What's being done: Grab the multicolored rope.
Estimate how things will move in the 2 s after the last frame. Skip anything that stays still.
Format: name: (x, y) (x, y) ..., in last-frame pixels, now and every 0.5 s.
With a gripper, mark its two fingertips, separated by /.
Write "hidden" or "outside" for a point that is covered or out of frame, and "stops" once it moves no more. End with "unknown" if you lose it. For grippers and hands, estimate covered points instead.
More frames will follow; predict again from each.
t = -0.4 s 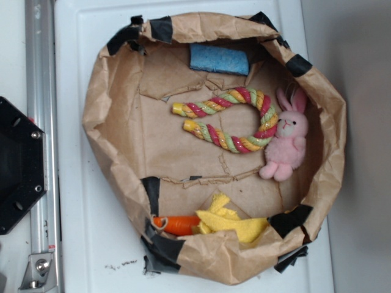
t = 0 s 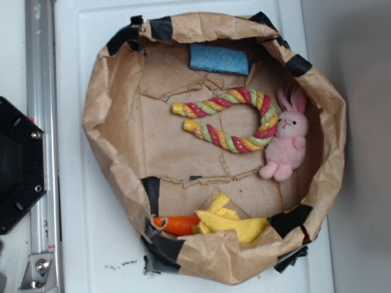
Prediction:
black robot gripper: outside outside (221, 90)/(221, 140) (248, 92)/(247, 141) (265, 98)/(263, 147)

